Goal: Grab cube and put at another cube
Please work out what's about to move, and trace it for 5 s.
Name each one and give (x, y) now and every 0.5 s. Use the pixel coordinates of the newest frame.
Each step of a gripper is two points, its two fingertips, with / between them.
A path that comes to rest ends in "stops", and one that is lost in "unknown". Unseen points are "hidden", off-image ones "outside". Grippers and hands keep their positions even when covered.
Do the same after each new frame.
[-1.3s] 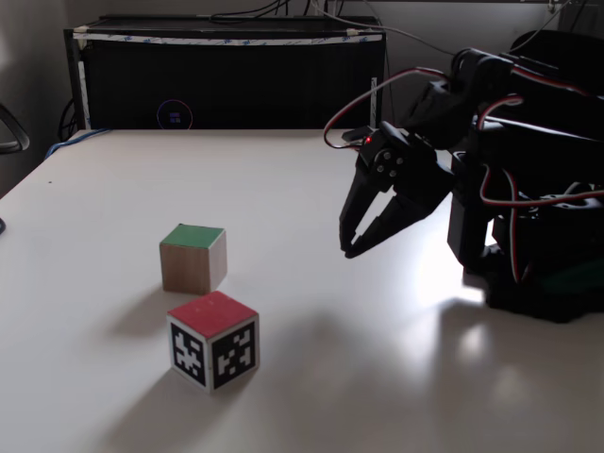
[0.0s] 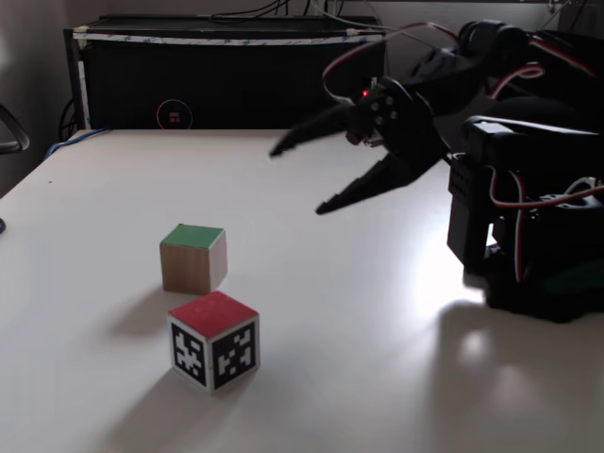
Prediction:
wooden cube with green top: (193, 259) (193, 259) (193, 259) (193, 259) (194, 259) (201, 254) (217, 243) (233, 231) (228, 254) (219, 266) (217, 270)
gripper: (318, 215)/(275, 169) (279, 209)/(229, 182) (239, 213)/(177, 190) (231, 237)/(166, 219) (221, 265)/(157, 251) (213, 271)/(174, 262) (226, 252)/(182, 244) (261, 246)/(205, 239) (265, 267)/(205, 262) (250, 281)/(191, 276) (250, 285)/(192, 280)

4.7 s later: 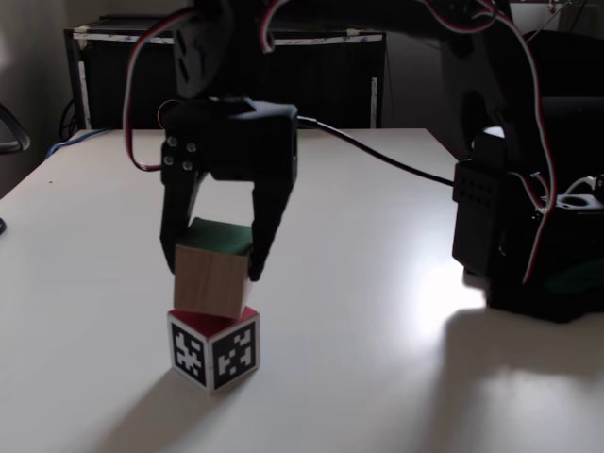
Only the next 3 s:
wooden cube with green top: (215, 268) (218, 271) (217, 280) stops
gripper: (247, 281)/(189, 275) (252, 285)/(190, 280) (252, 284)/(165, 275) (295, 219)/(183, 201) (312, 70)/(243, 0) (329, 178)/(280, 124) (347, 251)/(344, 249)

